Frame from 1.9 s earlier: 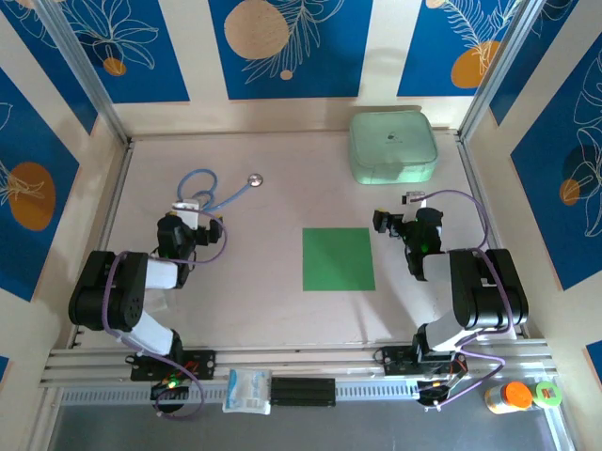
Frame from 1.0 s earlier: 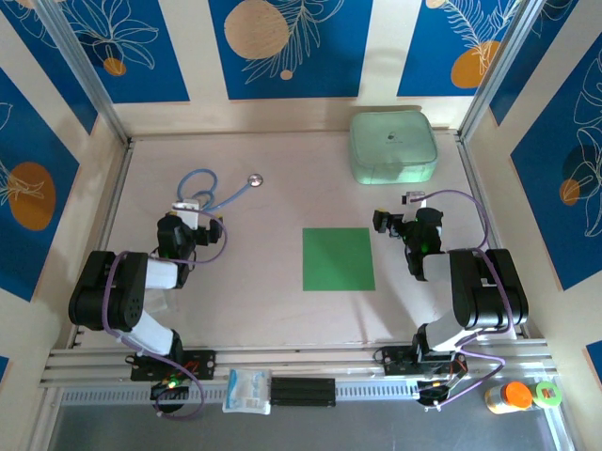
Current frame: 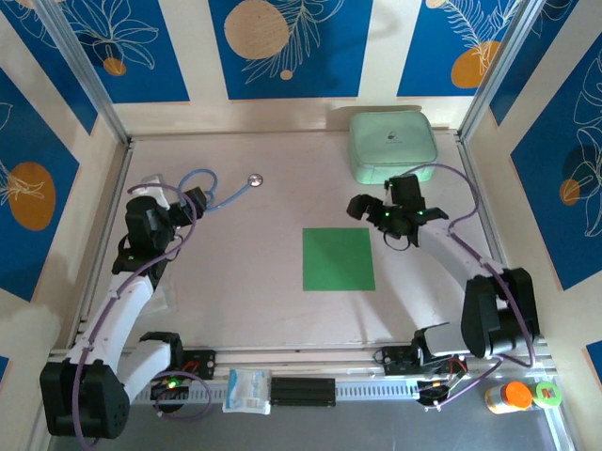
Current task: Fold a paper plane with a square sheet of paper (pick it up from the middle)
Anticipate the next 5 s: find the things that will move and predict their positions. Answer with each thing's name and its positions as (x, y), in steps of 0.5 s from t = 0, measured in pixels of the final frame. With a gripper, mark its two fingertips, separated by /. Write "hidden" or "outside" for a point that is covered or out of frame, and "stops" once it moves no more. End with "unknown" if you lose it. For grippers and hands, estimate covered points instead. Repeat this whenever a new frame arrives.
green square paper sheet: (338, 258) (319, 256) (300, 254) (280, 252) (280, 252) (280, 252) (280, 252) (280, 252) (280, 251) (277, 253) (287, 246)
robot's left gripper: (164, 200)/(195, 189) (178, 214)/(205, 202) (187, 223)/(214, 210) (208, 234)/(236, 223) (257, 236)/(287, 237) (270, 243)/(298, 248) (271, 249)/(296, 253) (272, 249)/(296, 253) (273, 249)/(296, 253) (274, 251)/(287, 252) (284, 226)/(292, 223)
robot's right gripper: (354, 209)/(382, 222) (336, 238)/(362, 250) (309, 237)/(334, 254) (286, 223)/(311, 241) (335, 209)/(361, 224) (337, 209)/(364, 224) (338, 212)/(364, 227) (338, 213)/(364, 228) (338, 214)/(364, 229) (335, 211)/(360, 226) (330, 204)/(351, 219)

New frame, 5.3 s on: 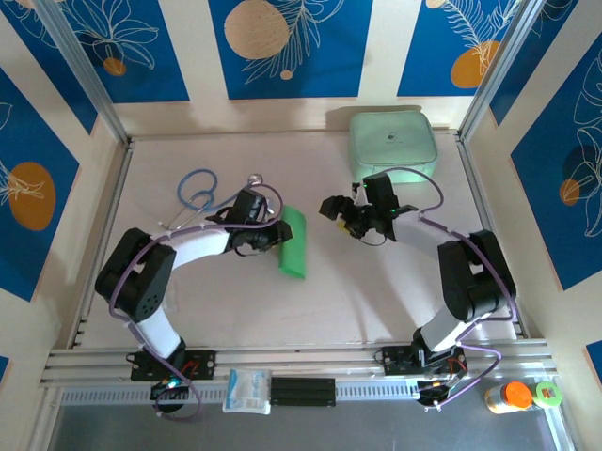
robot's left gripper: (283, 239)/(290, 236) (278, 246)/(285, 244) (276, 251)/(283, 248) (275, 251)/(283, 249) (276, 253)/(284, 251) (276, 254)/(284, 252) (276, 255)/(284, 252) (276, 255)/(284, 252) (276, 254)/(285, 251) (261, 230)/(277, 226) (285, 240)/(288, 239)
robot's right gripper: (321, 213)/(338, 224) (301, 236)/(306, 238) (300, 245)/(303, 246) (310, 225)/(315, 228) (314, 229)/(319, 231) (314, 229)/(318, 231) (310, 235)/(314, 237) (298, 245)/(300, 246) (299, 248)/(300, 249) stops

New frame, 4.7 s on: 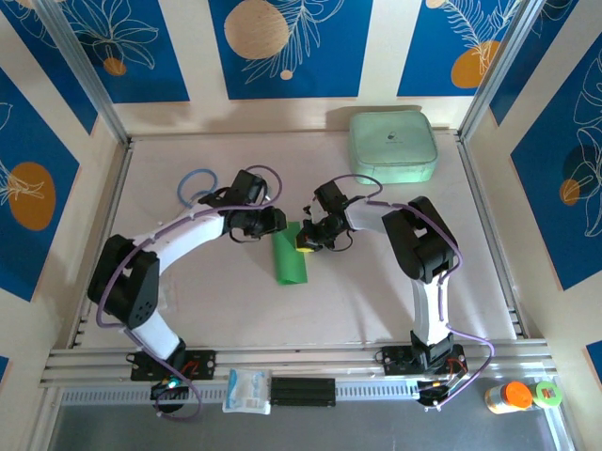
robot's left gripper: (274, 229)/(284, 226) (287, 243)/(290, 242) (287, 251)/(288, 251) (279, 255)/(282, 254) (268, 247)/(270, 246) (280, 262)/(282, 261) (265, 263)/(266, 263) (280, 255)/(282, 254) (270, 252)/(272, 251) (282, 245)/(283, 244) (262, 243)/(264, 242)

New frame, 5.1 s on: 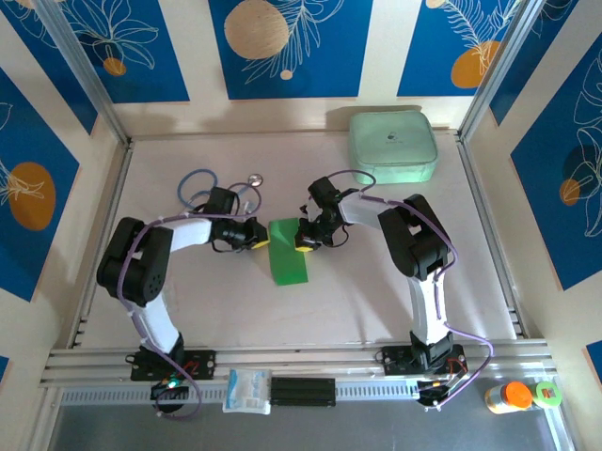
robot's left gripper: (268, 241)/(270, 240) (278, 236)/(280, 235) (259, 232)/(261, 231) (276, 232)/(277, 231) (257, 225)/(259, 224) (263, 223)/(265, 222) (264, 231)/(265, 230) (251, 224)/(253, 223) (279, 234)/(282, 233) (280, 241)/(282, 240) (280, 241)/(281, 240)
robot's right gripper: (301, 251)/(301, 251) (301, 251)/(301, 251) (301, 251)/(302, 251) (301, 251)/(302, 251) (300, 248)/(300, 248) (299, 247)/(300, 247) (299, 247)/(300, 247) (301, 247)/(302, 247) (302, 244)/(302, 244) (301, 239)/(302, 239) (300, 233)/(300, 233)

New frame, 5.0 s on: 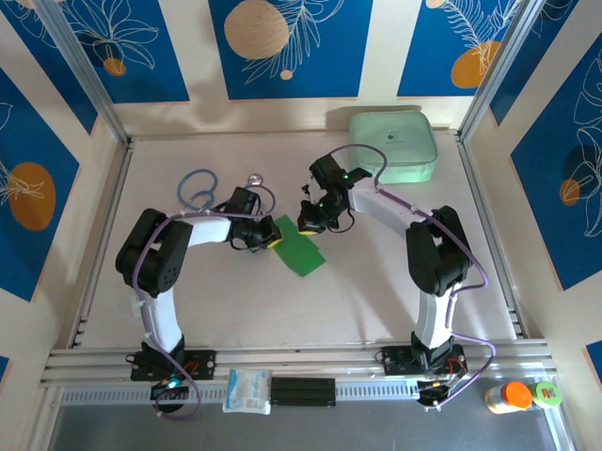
robot's left gripper: (280, 241)/(281, 241) (281, 241)/(282, 240) (281, 240)/(282, 239) (281, 240)/(282, 240) (281, 240)/(282, 240) (281, 240)/(282, 240) (282, 240)/(282, 240) (282, 240)/(283, 239) (283, 237)/(284, 237) (280, 227)/(285, 225) (283, 235)/(288, 231)
robot's right gripper: (302, 232)/(302, 232) (291, 251)/(291, 251) (291, 255)/(291, 255) (295, 260)/(295, 260) (297, 261)/(297, 261) (293, 260)/(293, 260) (295, 264)/(295, 264) (309, 275)/(310, 275) (308, 246)/(309, 246) (306, 253)/(307, 253) (304, 247)/(306, 249)

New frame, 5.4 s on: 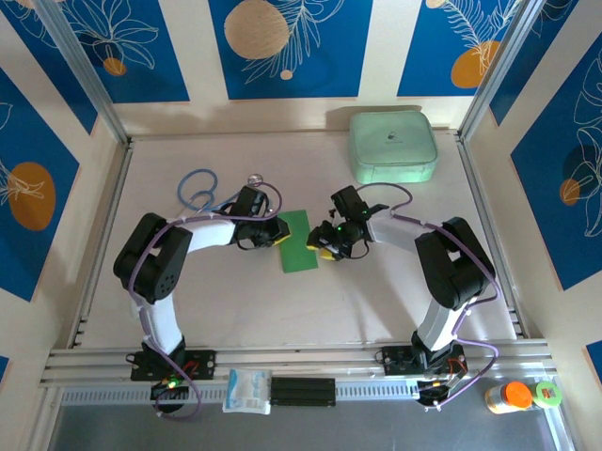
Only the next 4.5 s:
robot's right gripper: (311, 247)/(322, 253) (314, 253)/(325, 258) (311, 259)/(321, 264) (310, 260)/(318, 264) (308, 255)/(314, 258) (315, 256)/(315, 257) (320, 260)/(320, 260) (303, 252)/(304, 252) (299, 250)/(299, 250) (296, 249)/(297, 249)

